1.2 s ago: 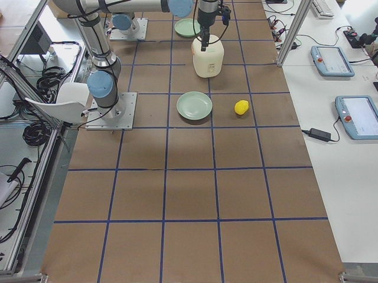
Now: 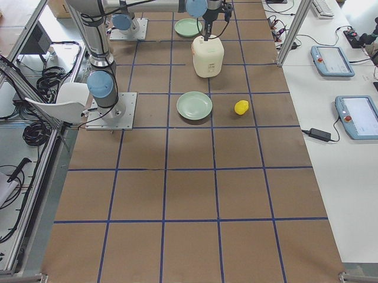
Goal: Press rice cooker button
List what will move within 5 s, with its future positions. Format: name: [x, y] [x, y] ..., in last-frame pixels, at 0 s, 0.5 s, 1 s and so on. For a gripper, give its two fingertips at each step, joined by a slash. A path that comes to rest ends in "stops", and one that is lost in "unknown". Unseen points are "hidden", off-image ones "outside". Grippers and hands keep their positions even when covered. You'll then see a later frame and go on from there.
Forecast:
robot gripper: [206, 41]/[206, 40] [208, 44]/[209, 43] [211, 47]/[211, 46] [212, 49]/[213, 49] [213, 51]/[214, 50] [213, 51]/[214, 50] [213, 50]/[213, 50] [212, 51]/[213, 50] [212, 50]/[212, 49] [212, 45]/[212, 44] [211, 43]/[211, 42]

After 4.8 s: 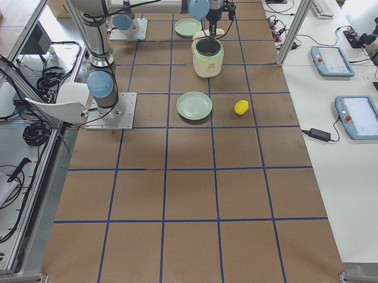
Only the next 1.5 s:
robot gripper: [212, 39]/[213, 38] [208, 50]/[209, 50] [209, 49]/[209, 48] [209, 46]/[210, 46]

